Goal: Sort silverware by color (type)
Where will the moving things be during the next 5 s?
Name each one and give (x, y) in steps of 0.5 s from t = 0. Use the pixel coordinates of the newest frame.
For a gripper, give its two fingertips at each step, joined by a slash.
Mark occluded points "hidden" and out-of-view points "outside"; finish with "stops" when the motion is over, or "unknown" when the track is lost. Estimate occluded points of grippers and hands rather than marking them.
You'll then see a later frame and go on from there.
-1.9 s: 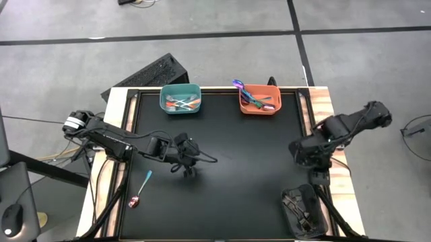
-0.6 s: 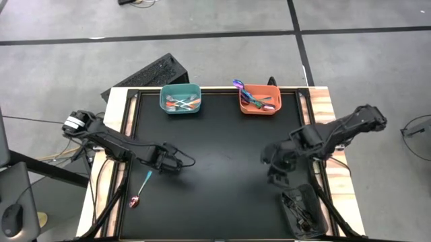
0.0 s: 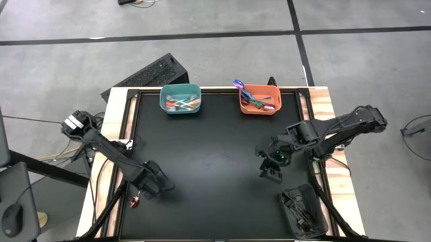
iridescent metal spoon: (140, 190) (140, 190) (140, 190) (145, 187) (170, 170) (197, 146) (233, 93) (254, 90) (255, 91) (254, 95) (256, 99)
robot's left gripper: (142, 180)/(144, 183) (139, 182)/(141, 185) (139, 184)/(143, 189) (139, 188)/(142, 191) (152, 185)/(153, 185) (197, 143)/(197, 143) (232, 81)/(232, 81) (256, 91)/(256, 91) (258, 88)/(258, 88) (257, 87)/(257, 91) (254, 86)/(255, 91)
robot's right gripper: (261, 178)/(261, 171) (257, 177)/(258, 170) (256, 175)/(257, 168) (257, 177)/(258, 170) (256, 172)/(257, 166) (267, 129)/(269, 124) (268, 105)/(272, 102) (270, 99)/(274, 97) stops

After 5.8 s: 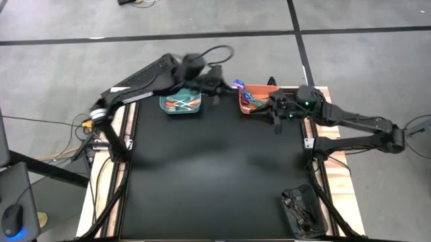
robot's left gripper: (238, 93)/(238, 93) (200, 111)/(200, 111) (178, 118)/(178, 118) (170, 126)/(170, 126) (165, 128)/(165, 128) (162, 131)/(162, 131) (166, 134)/(166, 134) (168, 142)/(168, 142) (171, 145)/(171, 145) stops
robot's right gripper: (251, 115)/(250, 112) (245, 128)/(245, 128) (264, 128)/(264, 128) (272, 136)/(272, 136) (280, 139)/(280, 139) (279, 143)/(279, 143) (276, 146)/(276, 146) (275, 148)/(275, 147) stops

